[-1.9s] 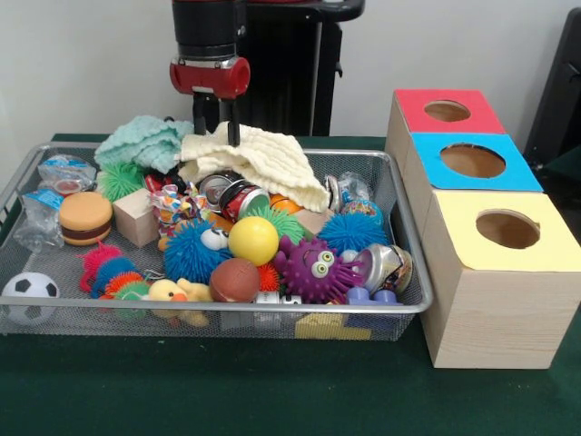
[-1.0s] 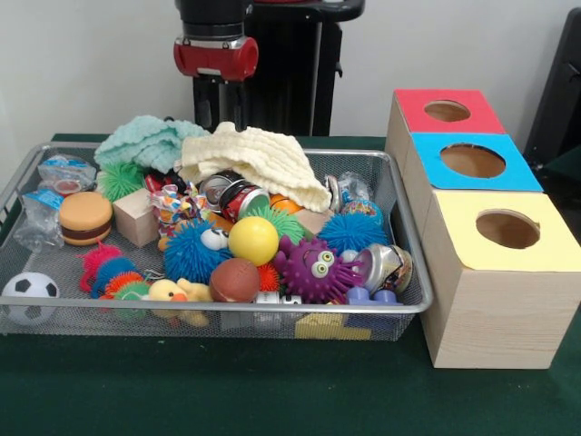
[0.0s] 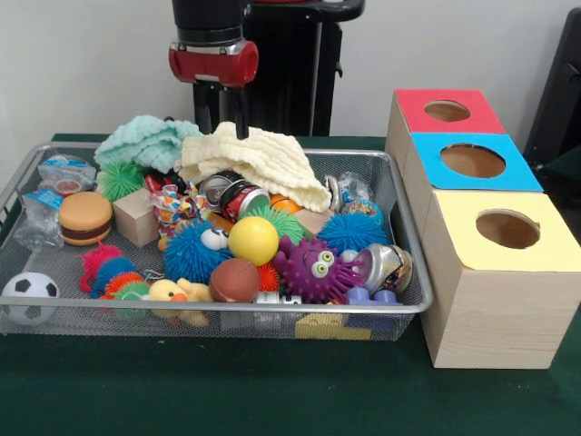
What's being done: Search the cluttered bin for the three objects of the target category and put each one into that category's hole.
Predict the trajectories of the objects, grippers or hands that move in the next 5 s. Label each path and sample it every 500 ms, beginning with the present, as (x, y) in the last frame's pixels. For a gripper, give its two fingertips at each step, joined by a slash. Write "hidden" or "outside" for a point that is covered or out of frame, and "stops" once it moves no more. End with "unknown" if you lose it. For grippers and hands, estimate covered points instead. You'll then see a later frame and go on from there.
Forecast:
gripper: (233, 136)/(206, 133) (240, 145)/(210, 142) (222, 154)/(191, 150) (190, 165)/(159, 161) (162, 189)/(134, 184) (152, 222)/(125, 216) (170, 229)/(142, 224) (199, 210)/(171, 207) (190, 210)/(164, 207) (185, 219)/(159, 216) (177, 227)/(177, 227)

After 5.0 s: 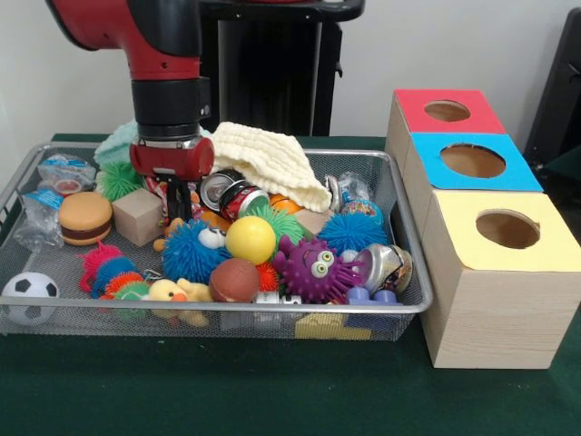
crumpled colorful paper: (173, 200) (174, 200) (194, 190) (222, 180) (254, 179) (287, 175) (316, 168) (308, 161) (317, 148) (368, 153) (400, 176)
crushed red and black can: (244, 201) (244, 201) (244, 201) (259, 199) (274, 202) (290, 204) (306, 203) (308, 210) stops
gripper: (177, 227)/(177, 227) (179, 226)/(179, 226) (194, 209)/(194, 209) (225, 197)/(225, 197) (259, 200)/(259, 200) (300, 198)/(300, 198) (323, 191)/(323, 191) (305, 187)/(305, 187) (314, 172)/(314, 172) (368, 177)/(368, 177) (401, 201)/(401, 201)

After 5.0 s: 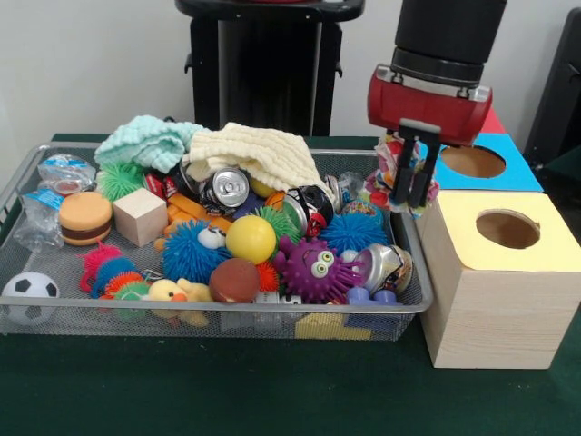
crumpled colorful paper: (400, 176) (426, 180) (465, 160) (495, 157) (485, 176) (479, 189) (489, 194) (499, 199) (501, 205) (503, 208) (502, 217)
gripper: (401, 201)/(401, 201) (424, 206)/(424, 206) (468, 180)/(468, 180) (499, 180)/(499, 180) (483, 199)/(483, 199) (476, 215)/(476, 215) (488, 220)/(488, 220) (502, 224)/(502, 224) (505, 230)/(505, 230) (503, 234)/(503, 234) (500, 246)/(500, 246)

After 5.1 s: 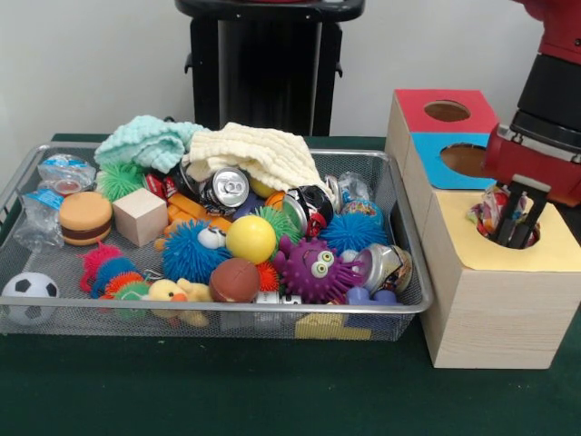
crumpled colorful paper: (502, 219) (502, 225) (503, 228) (499, 247) (497, 252) (497, 252) (497, 252) (496, 253) (495, 254) (495, 254) hidden
gripper: (500, 246)/(500, 246) (497, 251)/(497, 251) (497, 258)/(497, 258) (486, 278)/(486, 278) (479, 286)/(479, 286) (479, 287)/(479, 287) (479, 287)/(479, 287) (479, 287)/(479, 287) (484, 290)/(469, 285) (484, 290)/(469, 285) (476, 288)/(476, 288)

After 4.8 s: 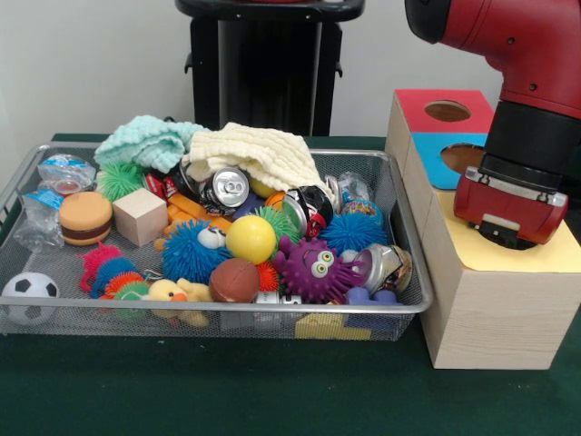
gripper: (477, 288)/(477, 288) (476, 288)/(476, 288) (476, 288)/(476, 288) (478, 285)/(478, 285) (484, 279)/(484, 279) (486, 274)/(486, 274) (497, 252)/(497, 252) (509, 205)/(509, 205) (526, 164)/(526, 164) (458, 147)/(458, 147) (374, 145)/(374, 145)

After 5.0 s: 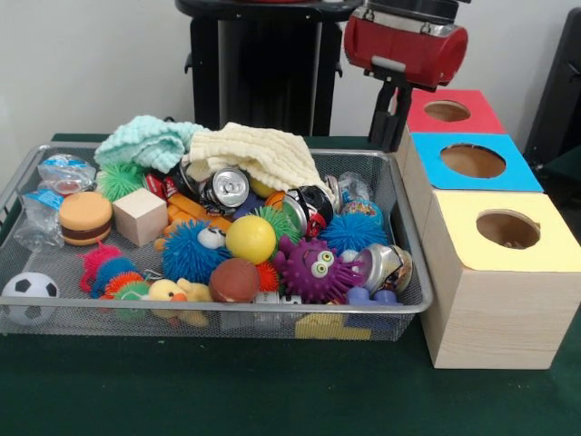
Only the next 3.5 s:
gripper: (374, 145)/(374, 145) (367, 145)/(367, 145) (347, 155)/(347, 155) (291, 161)/(291, 161) (230, 151)/(230, 151) (172, 137)/(172, 137) (179, 140)/(179, 140) (190, 142)/(190, 142)

